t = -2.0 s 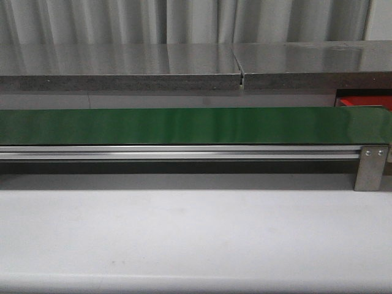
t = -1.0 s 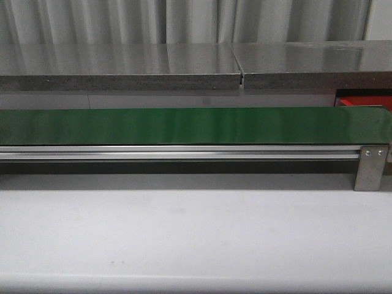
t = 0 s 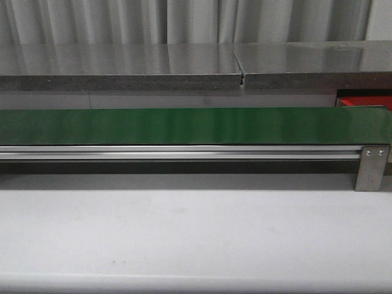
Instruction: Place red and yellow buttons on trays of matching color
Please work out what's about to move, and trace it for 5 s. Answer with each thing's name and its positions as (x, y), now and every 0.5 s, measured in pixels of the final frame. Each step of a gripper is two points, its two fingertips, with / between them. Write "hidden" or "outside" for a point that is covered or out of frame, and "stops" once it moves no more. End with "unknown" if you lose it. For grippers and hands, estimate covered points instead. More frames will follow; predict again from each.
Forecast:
yellow push button: hidden hidden hidden (1, 119) (3, 115) (10, 111) (20, 110) (32, 110) (47, 110) (60, 110) (74, 110)

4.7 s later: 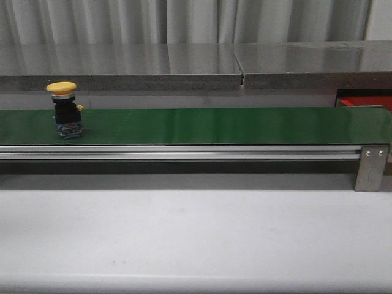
yellow push button: (66, 110) (79, 110) (93, 110) (107, 110) (120, 110) (134, 110) (148, 110) (162, 110) (176, 110) (189, 110) (201, 110)
red push button: hidden hidden hidden hidden (4, 116) (11, 111) (21, 110) (34, 110) (47, 110) (61, 110) (74, 110)
robot's right gripper: outside outside outside outside outside outside outside (293, 3)/(331, 3) (228, 29)/(263, 25) (187, 68)/(217, 64) (183, 104)/(203, 100)

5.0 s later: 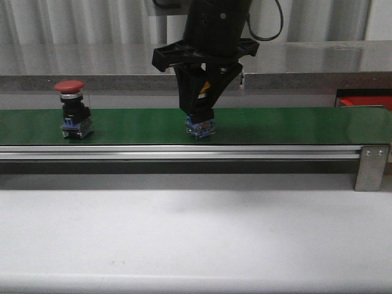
yellow push button: (201, 110) (243, 78) (312, 52) hidden hidden hidden hidden hidden hidden hidden hidden
red push button: (74, 110) (88, 110) (101, 110) (115, 110) (129, 110) (143, 110) (156, 109) (171, 109) (186, 109) (201, 109) (217, 109)
robot's right gripper: (183, 104)/(203, 100) (189, 81)/(209, 79) (284, 37)/(307, 38) outside outside outside outside outside (329, 51)/(372, 53) (236, 72)/(270, 69) (204, 99)/(228, 96)

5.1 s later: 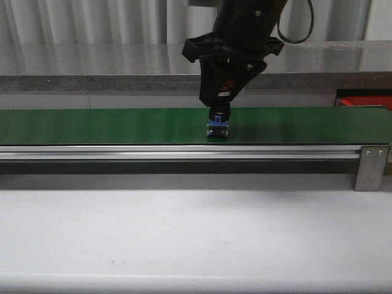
red push button: (221, 108) (228, 89) (316, 39) (347, 67) (378, 94) (391, 105) stops
robot's right gripper: (205, 95)/(223, 94) (211, 76)/(229, 75) (302, 27)/(321, 28) outside outside (384, 95)/outside (378, 97)/outside (384, 69)/outside outside (372, 10)/outside (347, 40)/(361, 41)

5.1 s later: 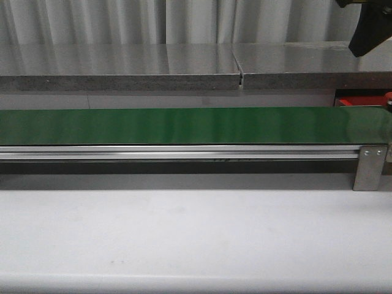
robot's right gripper: (356, 44)/(356, 44) outside outside stops

